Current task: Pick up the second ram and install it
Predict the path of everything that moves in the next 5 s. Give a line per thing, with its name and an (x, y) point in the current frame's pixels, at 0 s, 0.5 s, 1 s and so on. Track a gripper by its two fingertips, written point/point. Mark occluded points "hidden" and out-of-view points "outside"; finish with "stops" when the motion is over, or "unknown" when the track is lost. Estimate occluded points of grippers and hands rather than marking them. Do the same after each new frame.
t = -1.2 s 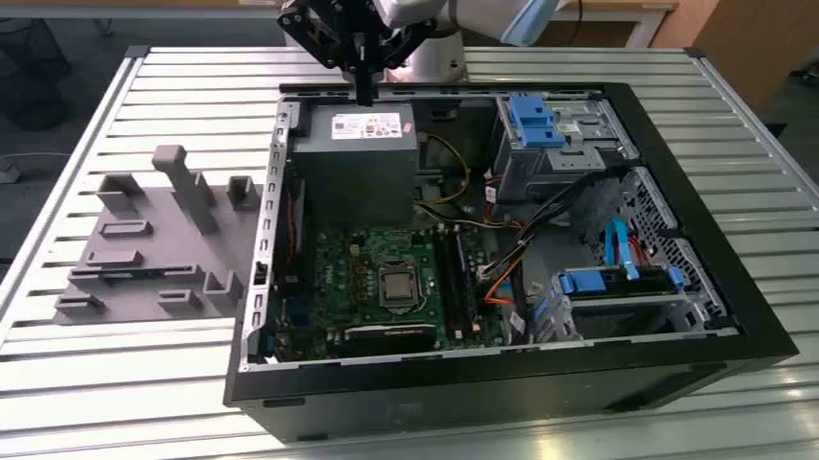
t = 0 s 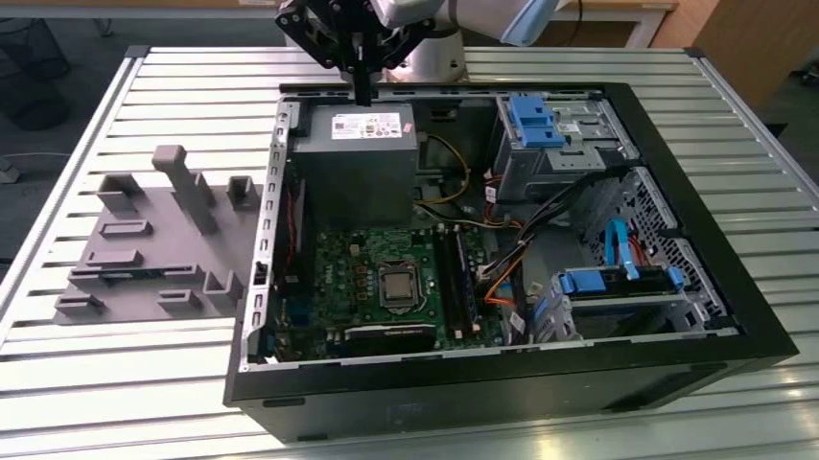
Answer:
gripper: (366, 109)/(366, 109) (365, 109)/(364, 109) (364, 109)/(363, 109) (363, 110)/(362, 110) (361, 110)/(361, 110) (360, 110)/(359, 110) (358, 110)/(358, 110) (356, 110)/(355, 110) stops

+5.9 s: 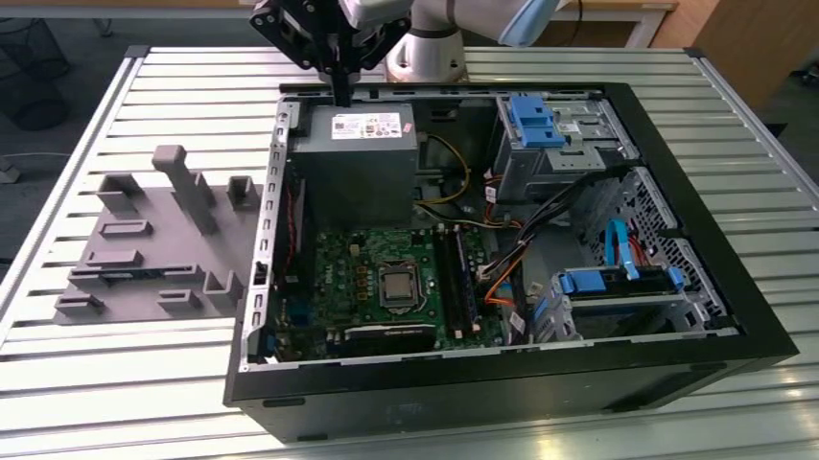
gripper: (347, 110)/(346, 110) (345, 110)/(344, 110) (341, 110)/(341, 110) (336, 110)/(336, 110) (331, 110)/(330, 110) (324, 110)/(324, 110) (319, 110)/(319, 110) (314, 111)/(314, 111) (310, 111)/(309, 111) (305, 111)/(305, 111) (301, 111)/(300, 111)

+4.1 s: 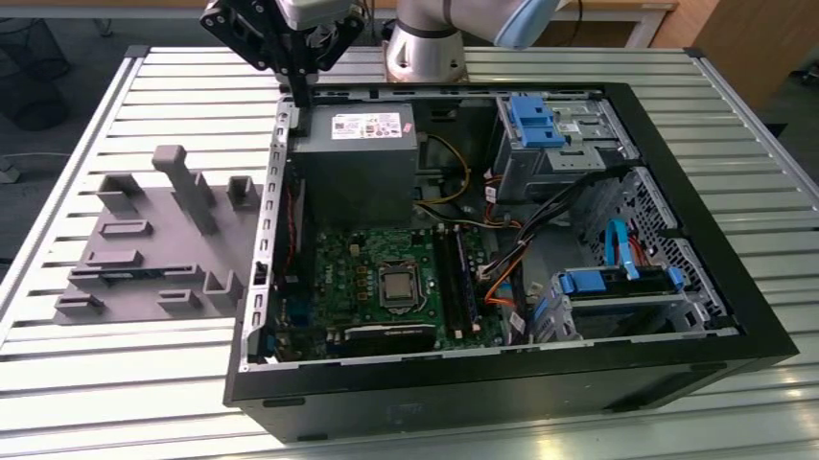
gripper: (309, 111)/(308, 111) (304, 111)/(304, 111) (300, 111)/(299, 111) (295, 111)/(295, 111) (291, 111)/(290, 111) (287, 111)/(286, 111) (282, 111)/(282, 111) (278, 111)/(277, 111) (271, 112)/(271, 112) (267, 112)/(266, 112) (263, 112)/(262, 112)

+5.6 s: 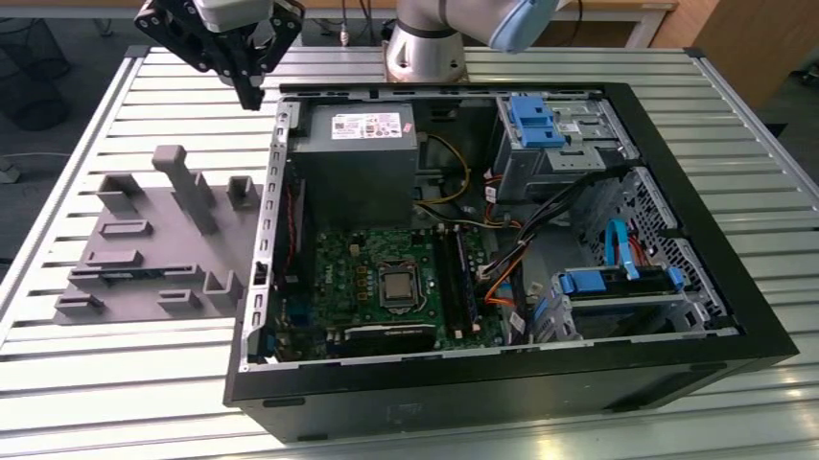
gripper: (258, 112)/(257, 112) (253, 112)/(253, 112) (249, 112)/(248, 112) (245, 112)/(244, 112) (240, 112)/(240, 112) (236, 112)/(235, 112) (230, 113)/(230, 113) (223, 116)/(223, 116) (215, 121)/(214, 121) stops

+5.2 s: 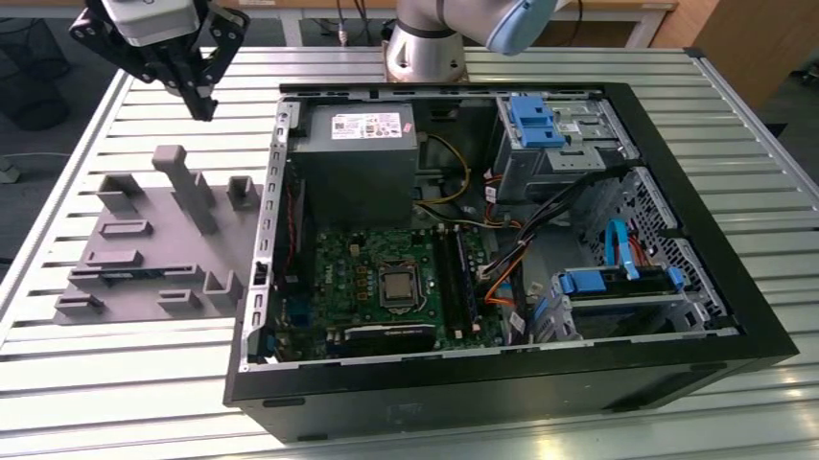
gripper: (211, 122)/(211, 122) (206, 124)/(206, 124) (198, 129)/(198, 129) (183, 133)/(183, 133) (159, 136)/(158, 136) (134, 140)/(133, 140) (114, 146)/(113, 146) (111, 146)/(110, 146) (111, 146)/(110, 146) (107, 147)/(106, 147) (95, 150)/(94, 150)

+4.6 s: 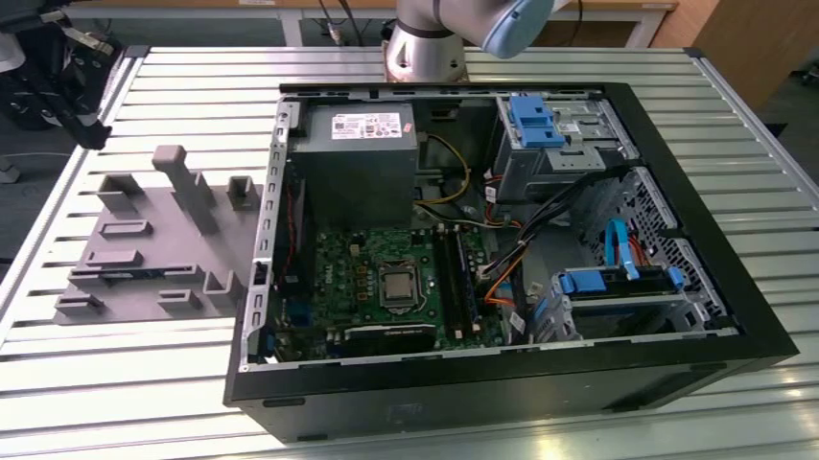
gripper: (105, 148)/(105, 148) (90, 150)/(90, 150) (85, 150)/(84, 150) stops

